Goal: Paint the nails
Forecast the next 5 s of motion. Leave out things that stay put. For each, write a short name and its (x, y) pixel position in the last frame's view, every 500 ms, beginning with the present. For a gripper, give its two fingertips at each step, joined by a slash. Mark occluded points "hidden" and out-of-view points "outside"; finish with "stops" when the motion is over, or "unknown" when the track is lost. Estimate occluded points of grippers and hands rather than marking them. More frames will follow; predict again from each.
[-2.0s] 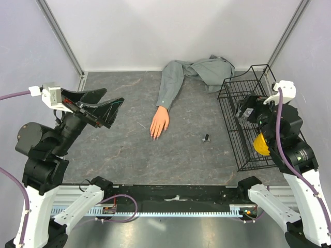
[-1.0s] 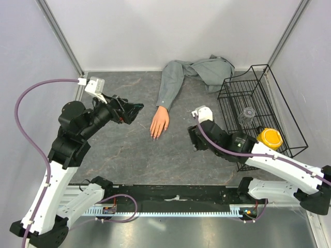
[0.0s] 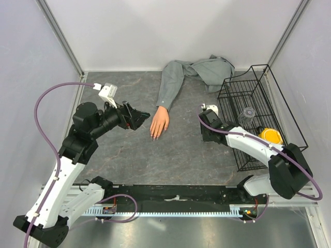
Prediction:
glass nail polish bottle: hidden hidden (169, 132) (164, 134) (162, 134) stops
black nail polish brush cap: hidden hidden (172, 129) (168, 131) (166, 130) stops
robot's left gripper: (137, 110)/(149, 114) (147, 115)/(156, 119) (161, 126)/(165, 138) (163, 127)/(166, 139) (164, 129)/(166, 139) (165, 133)/(166, 135) stops
robot's right gripper: (205, 136)/(211, 136) (207, 135)/(207, 135) (179, 125)/(179, 125) (171, 132)/(171, 132) (168, 128)/(168, 128) (168, 128)/(168, 128) (165, 128)/(176, 124) (163, 126)/(170, 123) (165, 126)/(165, 126) stops

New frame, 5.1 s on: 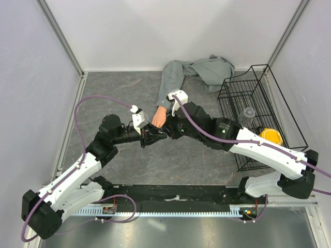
glass nail polish bottle: (162, 132) (161, 132) (161, 142) (158, 137) hidden hidden (157, 137) (158, 141) hidden hidden (156, 144)
black nail polish brush cap: (165, 128) (164, 128) (164, 137) (161, 133) hidden hidden (160, 133) (161, 136) hidden hidden (159, 140)
robot's left gripper: (166, 134)/(167, 136) (166, 133)/(167, 135) (167, 138)/(167, 140) (166, 142)/(166, 145) (158, 127)/(159, 129) (158, 126)/(159, 128) (164, 142)/(164, 145) (164, 142)/(164, 144) (160, 130)/(161, 132) (160, 130)/(161, 132) (162, 150)/(161, 152)
robot's right gripper: (164, 127)/(164, 127) (161, 126)/(169, 123) (164, 130)/(164, 130) (159, 143)/(166, 131) (151, 124)/(161, 120) (152, 121)/(158, 119) (158, 136)/(158, 136) (159, 140)/(166, 128) (154, 121)/(167, 116) (158, 123)/(158, 123) (156, 143)/(156, 143)

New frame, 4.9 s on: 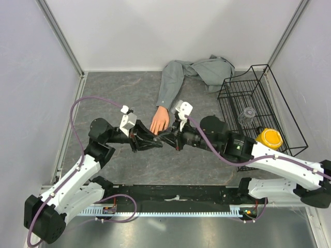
glass nail polish bottle: (157, 140) (155, 143) (155, 133) (154, 133) (154, 132) (156, 137) (156, 135) (155, 132) (155, 133) (156, 144) (157, 139)
black nail polish brush cap: (160, 136) (158, 138) (158, 128) (157, 128) (157, 128) (159, 131) (159, 129) (158, 127) (157, 128) (158, 139) (158, 136)
robot's left gripper: (163, 142)/(163, 145) (162, 145)/(162, 148) (160, 134)/(161, 136) (160, 134)/(160, 136) (160, 133)/(160, 136) (163, 144)/(162, 147) (162, 141)/(162, 144) (160, 133)/(161, 135) (160, 133)/(161, 136) (159, 154)/(158, 157) (161, 136)/(161, 138)
robot's right gripper: (158, 136)/(158, 136) (154, 145)/(159, 133) (155, 127)/(160, 123) (154, 127)/(163, 122) (155, 128)/(161, 125) (158, 138)/(158, 138) (159, 137)/(161, 131) (152, 129)/(163, 122) (158, 126)/(158, 126) (153, 149)/(153, 148) (157, 140)/(167, 128)

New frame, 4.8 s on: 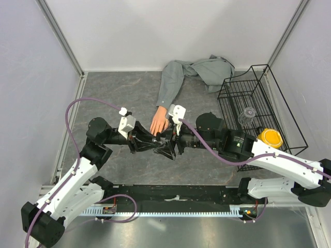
glass nail polish bottle: (157, 141) (155, 136) (154, 132) (155, 145) (153, 141) (153, 133) (154, 140) (156, 144) (154, 137) (154, 134) (155, 138)
black nail polish brush cap: (158, 136) hidden hidden (158, 140) (156, 136) (155, 128) (157, 134) (158, 138) (157, 132) (156, 129) (158, 133)
robot's left gripper: (161, 142)/(161, 145) (159, 132)/(160, 134) (159, 133)/(160, 135) (161, 150)/(160, 152) (161, 147)/(161, 150) (159, 134)/(159, 136) (159, 135)/(159, 137) (160, 152)/(159, 155) (160, 135)/(160, 137) (158, 132)/(159, 135) (161, 149)/(161, 152)
robot's right gripper: (154, 149)/(160, 135) (156, 127)/(164, 121) (156, 127)/(158, 127) (157, 144)/(157, 144) (158, 150)/(164, 132) (151, 133)/(160, 125) (155, 130)/(155, 130) (154, 153)/(155, 145) (160, 132)/(171, 121) (153, 130)/(159, 126) (157, 145)/(157, 145)

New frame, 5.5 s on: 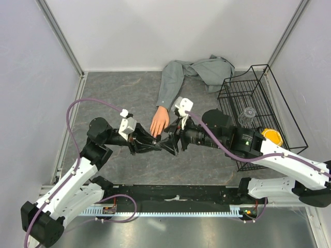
glass nail polish bottle: (156, 143) (155, 137) (155, 137) (155, 139) (155, 137) (155, 139) (155, 143) (155, 147) (154, 135) (154, 131) (155, 143)
black nail polish brush cap: (159, 137) (158, 132) (158, 132) (158, 135) (157, 132) (157, 134) (157, 138) (157, 141) (157, 130) hidden (158, 141)
robot's left gripper: (162, 145)/(161, 147) (161, 137)/(161, 139) (160, 150)/(159, 152) (160, 146)/(160, 149) (160, 138)/(160, 140) (160, 138)/(161, 140) (161, 145)/(161, 148) (161, 150)/(160, 153) (161, 135)/(161, 137) (159, 132)/(159, 134) (162, 143)/(161, 145)
robot's right gripper: (157, 143)/(164, 130) (153, 133)/(160, 128) (155, 144)/(155, 144) (153, 149)/(158, 137) (157, 136)/(169, 126) (154, 132)/(159, 128) (158, 137)/(158, 137) (156, 143)/(156, 141) (155, 132)/(168, 123) (155, 127)/(161, 124) (158, 137)/(158, 137)

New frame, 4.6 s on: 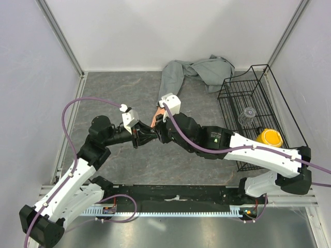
glass nail polish bottle: (154, 131) (156, 147) (156, 141) (156, 137) stops
black nail polish brush cap: hidden (158, 141) (158, 135) (159, 132) (159, 132) (159, 131) (160, 130) stops
robot's left gripper: (159, 132)/(159, 135) (161, 148)/(160, 151) (161, 141)/(161, 144) stops
robot's right gripper: (155, 127)/(158, 125) (156, 142)/(156, 142) (155, 143)/(163, 130) (156, 132)/(160, 128) (156, 132)/(162, 127) (157, 131)/(159, 130) (159, 128)/(161, 127) (160, 127)/(161, 126) stops

